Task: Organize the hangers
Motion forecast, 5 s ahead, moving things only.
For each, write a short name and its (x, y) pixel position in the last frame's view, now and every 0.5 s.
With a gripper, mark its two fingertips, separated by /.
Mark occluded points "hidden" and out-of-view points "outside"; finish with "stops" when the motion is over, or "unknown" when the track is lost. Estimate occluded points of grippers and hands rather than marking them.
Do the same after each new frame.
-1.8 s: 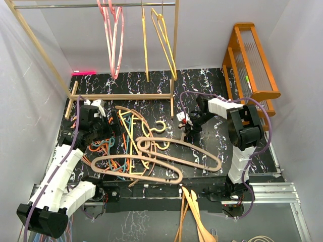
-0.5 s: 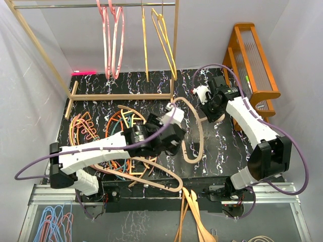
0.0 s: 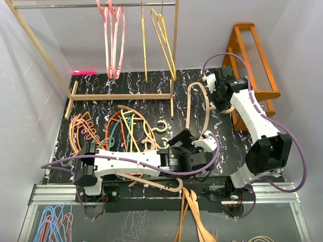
beige plastic hanger: (200, 112) (199, 113) (198, 114) (197, 117) (186, 118) (160, 115) (129, 106) (99, 95) (81, 69) (62, 44) (74, 32)
pale yellow plastic hanger: (141, 134) (141, 134) (141, 134) (141, 134) (141, 134) (141, 134) (137, 135) (133, 136) stops
left gripper: (170, 142)/(188, 130) (176, 144)/(196, 135) (174, 143)/(193, 134) (175, 144)/(188, 138) (168, 144)/(174, 140) (147, 138)/(153, 137) (122, 133)/(127, 132) (97, 126)/(102, 126) (75, 104)/(81, 105) (53, 83)/(59, 84) (68, 72)/(74, 73)
right gripper: (218, 108)/(221, 110) (217, 108)/(220, 110) (215, 109)/(219, 111) (213, 109)/(217, 111) (209, 102)/(215, 106) (205, 83)/(214, 91) (206, 81)/(215, 90) (207, 81)/(216, 90) (205, 83)/(214, 92) (203, 86)/(212, 94) (201, 88)/(211, 95)

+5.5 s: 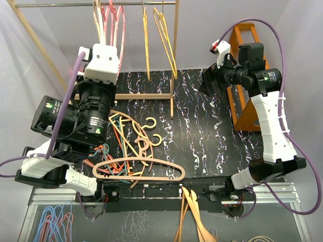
beige plastic hanger: (100, 28) (83, 37) (102, 36) (103, 50) (106, 61) (141, 46) (243, 43) (231, 38) (213, 38) (194, 59) (175, 81)
pink plastic hanger: (107, 39) (107, 39) (110, 38) (126, 37) (138, 36) (127, 36) (135, 35) (130, 37) (129, 37) (127, 38) (126, 38)
pink plastic hanger: (118, 39) (118, 39) (119, 38) (130, 37) (140, 36) (132, 36) (139, 35) (134, 37) (133, 37) (131, 38) (130, 38)
yellow hanger with metal hook: (146, 40) (146, 40) (145, 40) (146, 40) (152, 39) (153, 39) (151, 39) (148, 39) (145, 39) stops
left gripper: (99, 68)/(104, 68) (79, 77)/(84, 78) (99, 83)/(104, 83) (94, 97)/(98, 98) (88, 107)/(93, 109) (109, 95)/(115, 97) (182, 86)/(185, 90) (182, 67)/(184, 71) (163, 62)/(164, 66) (151, 83)/(152, 87) (139, 105)/(139, 109)
right gripper: (199, 90)/(210, 96) (196, 97)/(208, 101) (192, 108)/(206, 109) (190, 111)/(204, 110) (189, 114)/(203, 112) (189, 115)/(204, 113) (191, 116)/(205, 114) (194, 123)/(207, 120) (196, 125)/(209, 122) (208, 116)/(218, 117) (221, 107)/(228, 112)

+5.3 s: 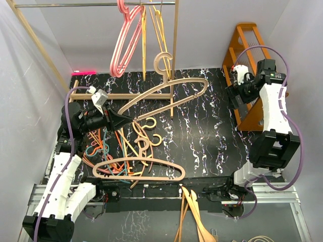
beige plastic hanger: (164, 94) (153, 102) (137, 102) (110, 79) (103, 69) (100, 48) (104, 32) (104, 28) (110, 31) (109, 32) (107, 33)
pink plastic hanger: (125, 38) (124, 38) (127, 38) (126, 32) (127, 32) (128, 32) (130, 32) (130, 31) (127, 32) stops
pink plastic hanger: (129, 38) (128, 38) (131, 38) (128, 32) stops
yellow hanger with metal hook: (144, 39) (145, 39) (146, 39) (144, 33) (145, 33) (146, 33) (146, 33) (146, 33) (147, 33) (142, 33) (146, 34)
yellow hanger with metal hook: (160, 38) (167, 38) (163, 38) (163, 31) (161, 31) (162, 31) (161, 31) (162, 31) (163, 32) (160, 33) (163, 32)
left gripper: (131, 118)/(132, 122) (130, 122)/(130, 126) (118, 121)/(119, 124) (100, 104)/(104, 106) (93, 96)/(97, 98) (89, 80)/(94, 82) (92, 65)/(97, 66) (93, 57)/(97, 59) (95, 56)/(102, 57) (94, 65)/(107, 62) (98, 103)/(111, 102)
right gripper: (228, 102)/(234, 108) (225, 92)/(232, 97) (218, 94)/(230, 96) (216, 95)/(228, 97) (214, 96)/(227, 97) (212, 97)/(226, 98) (211, 98)/(225, 99) (210, 98)/(224, 99) (208, 100)/(222, 101) (201, 108)/(215, 108) (179, 130)/(192, 127)

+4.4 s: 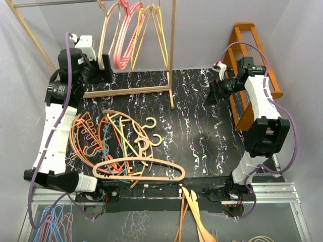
beige plastic hanger: (139, 166) (139, 166) (139, 166) (139, 166) (139, 166) (138, 165) (144, 159) (161, 150) (176, 141) (184, 133) (187, 131)
yellow hanger with metal hook: (141, 33) (146, 34) (148, 33) (149, 32) (149, 32) (146, 33) (146, 33) (147, 32) (149, 31) (149, 29) (148, 28)
yellow hanger with metal hook: (159, 33) (163, 32) (164, 32) (164, 32) (165, 31) (161, 32) (162, 32) (163, 31) (165, 30) (165, 28) (164, 26)
pale yellow plastic hanger: (133, 136) (133, 136) (133, 136) (133, 136) (134, 136) (140, 132) (141, 131) (141, 131) (144, 129) (148, 126) (150, 125)
left gripper: (94, 57)/(106, 54) (98, 102)/(111, 101) (103, 107)/(115, 107) (104, 109)/(116, 109) (105, 108)/(116, 108) (107, 105)/(117, 106) (119, 102)/(130, 105) (126, 102)/(137, 104) (147, 110)/(160, 122) (181, 127)/(194, 158) (199, 134)/(210, 170)
right gripper: (204, 104)/(218, 104) (182, 128)/(194, 126) (163, 138)/(177, 136) (151, 147)/(163, 144) (146, 152)/(154, 150) (144, 146)/(149, 147) (151, 140)/(155, 141) (173, 135)/(177, 136) (193, 131)/(196, 132) (200, 125)/(204, 126) (203, 123)/(206, 124)

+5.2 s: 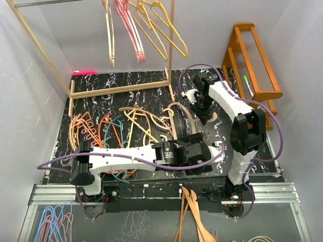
beige plastic hanger: (187, 131) (185, 132) (184, 131) (175, 128) (153, 120) (133, 113) (125, 113) (123, 112) (123, 109) (107, 101) (96, 81)
pale yellow plastic hanger: (150, 125) (149, 125) (150, 125) (146, 126) (138, 128) (140, 132) stops
left gripper: (201, 134)/(211, 169) (198, 140)/(203, 164) (190, 143)/(196, 152) (175, 143)/(181, 142) (147, 137)/(153, 136) (125, 137)/(130, 138) (111, 140)/(116, 141) (108, 141)/(113, 142) (110, 140)/(115, 141) (99, 132)/(104, 133) (87, 117)/(93, 118)
right gripper: (202, 123)/(205, 124) (202, 125)/(205, 126) (202, 125)/(206, 126) (197, 120)/(204, 120) (186, 104)/(199, 104) (189, 117)/(203, 118) (190, 122)/(205, 122) (190, 121)/(205, 120) (189, 120)/(204, 118) (188, 120)/(203, 118) (186, 121)/(202, 118)

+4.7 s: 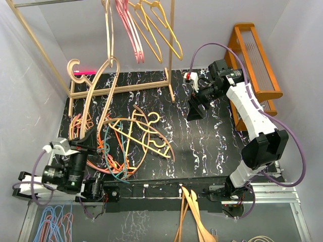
beige plastic hanger: (97, 96) (95, 68) (103, 62) (91, 52) (91, 46) (91, 40) (90, 30) (96, 22) (93, 20) (91, 18) (96, 25)
left gripper: (91, 128)/(96, 129) (84, 108)/(89, 109) (91, 113)/(96, 114) (96, 81)/(102, 82) (93, 75)/(99, 76) (90, 70)/(95, 71) (87, 61)/(92, 62) (95, 48)/(100, 49) (94, 45)/(99, 46) (93, 45)/(100, 46) (95, 62)/(105, 62)
right gripper: (187, 120)/(203, 118) (186, 121)/(201, 117) (185, 121)/(201, 117) (185, 121)/(201, 117) (186, 122)/(201, 119) (186, 124)/(202, 120) (188, 125)/(203, 121) (194, 125)/(209, 121) (195, 126)/(210, 123) (196, 128)/(212, 124) (197, 131)/(212, 127)

